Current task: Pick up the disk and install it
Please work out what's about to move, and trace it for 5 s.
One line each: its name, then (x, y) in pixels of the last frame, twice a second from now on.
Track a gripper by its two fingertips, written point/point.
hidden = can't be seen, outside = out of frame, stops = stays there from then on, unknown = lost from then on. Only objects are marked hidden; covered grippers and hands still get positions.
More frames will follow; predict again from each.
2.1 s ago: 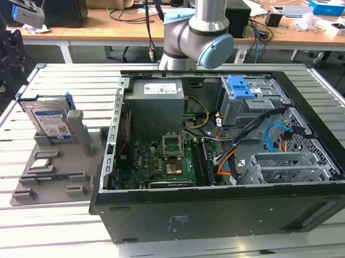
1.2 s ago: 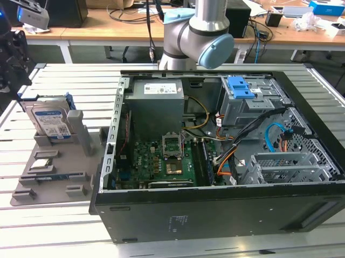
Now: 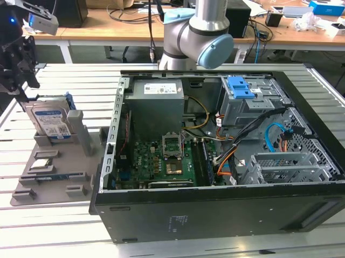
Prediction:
gripper: (34, 88)/(24, 101) (39, 90)/(29, 102) (43, 98)/(35, 110) (46, 103)/(39, 115) (46, 105)/(39, 117) (48, 105)/(41, 117) (49, 105)/(42, 117) (48, 105)/(41, 117) (48, 105)/(41, 117) (47, 108)/(43, 115) (47, 108)/(43, 115)

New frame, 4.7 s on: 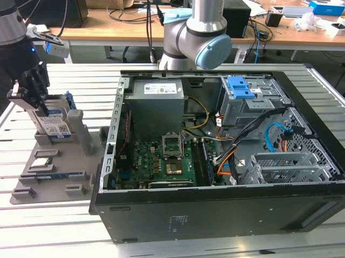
hard disk in blue caddy: (51, 118) (51, 118) (51, 118) (51, 117) (50, 115) (49, 113) (47, 111) (46, 107) (45, 104) (43, 98) (41, 92)
gripper: (47, 108)/(43, 115) (47, 108)/(43, 115) (47, 108)/(43, 115) (47, 107)/(43, 114) (45, 104)/(41, 112) (44, 102)/(40, 109) (43, 100)/(39, 107) (42, 96)/(37, 103) (39, 90)/(35, 97) (37, 85)/(32, 92) (34, 79)/(29, 86)

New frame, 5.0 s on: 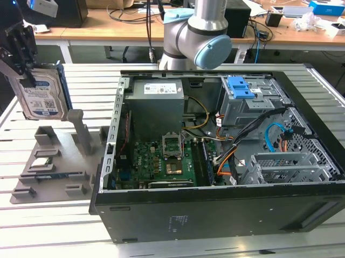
hard disk in blue caddy: (41, 92) (39, 85) (36, 77) (32, 67) (28, 58) (23, 49) (19, 41) (19, 37) (21, 37) (31, 37) (43, 37)
gripper: (34, 79)/(29, 86) (31, 71)/(25, 77) (27, 62)/(21, 68) (22, 51)/(16, 57) (17, 39)/(10, 46) (11, 28)/(5, 34) (6, 17)/outside (6, 16)/outside (9, 16)/(1, 21) (20, 16)/(14, 21) (31, 16)/(25, 22)

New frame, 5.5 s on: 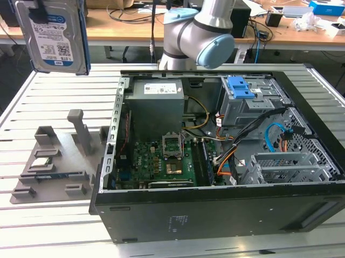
hard disk in blue caddy: (56, 37) (73, 37) (90, 36) (105, 36) (125, 36) (146, 36) (161, 36) (170, 36) (178, 37) (187, 37) (195, 37)
gripper: (45, 16)/(40, 22) (63, 16)/(59, 22) (82, 16)/(78, 22) (99, 16)/(97, 22) (116, 17)/(114, 22) (135, 17)/(134, 22) (154, 17)/(154, 22) (164, 17)/(165, 23) (174, 18)/(175, 23) (183, 18)/(184, 23) (189, 18)/(191, 23)

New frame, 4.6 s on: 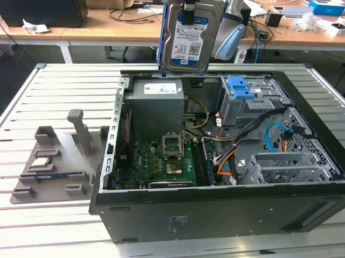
hard disk in blue caddy: (189, 37) (196, 37) (203, 37) (211, 37) (218, 37) (226, 37) (234, 37) (243, 37) (249, 37) (255, 37) (260, 41)
gripper: (184, 18)/(186, 23) (190, 18)/(192, 23) (197, 18)/(199, 23) (204, 18)/(206, 23) (210, 18)/(213, 24) (220, 19)/(223, 24) (230, 19)/(234, 24) (239, 19)/(243, 24) (245, 19)/(250, 25) (252, 20)/(256, 25) (257, 21)/(262, 27)

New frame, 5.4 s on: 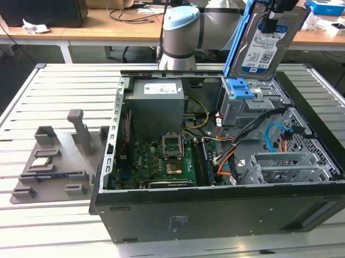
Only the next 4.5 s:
hard disk in blue caddy: (265, 44) (269, 49) (274, 54) (279, 59) (283, 64) (287, 69) (291, 74) (293, 75) (294, 77) (296, 80)
gripper: (260, 25)/(266, 31) (265, 31)/(271, 37) (269, 35)/(275, 41) (273, 39)/(280, 47) (279, 46)/(286, 54) (282, 50)/(290, 58) (286, 55)/(294, 63) (288, 57)/(296, 66) (290, 59)/(298, 68) (291, 61)/(300, 70)

